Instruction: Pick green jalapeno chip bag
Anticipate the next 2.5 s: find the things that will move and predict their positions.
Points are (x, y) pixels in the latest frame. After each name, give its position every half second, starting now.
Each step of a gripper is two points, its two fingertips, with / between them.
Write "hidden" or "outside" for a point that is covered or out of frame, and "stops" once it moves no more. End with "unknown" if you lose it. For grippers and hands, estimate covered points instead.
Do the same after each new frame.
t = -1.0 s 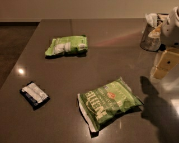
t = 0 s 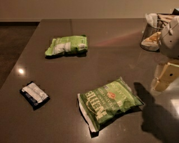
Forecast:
green Kettle jalapeno chip bag: (107, 104) (107, 104) (107, 104) (107, 102) (107, 97) (107, 92)
robot gripper: (142, 43)/(154, 94) (129, 56)/(146, 104) (116, 68)/(139, 115) (108, 76)/(132, 118) (110, 78)/(126, 105) (112, 80)/(120, 93)

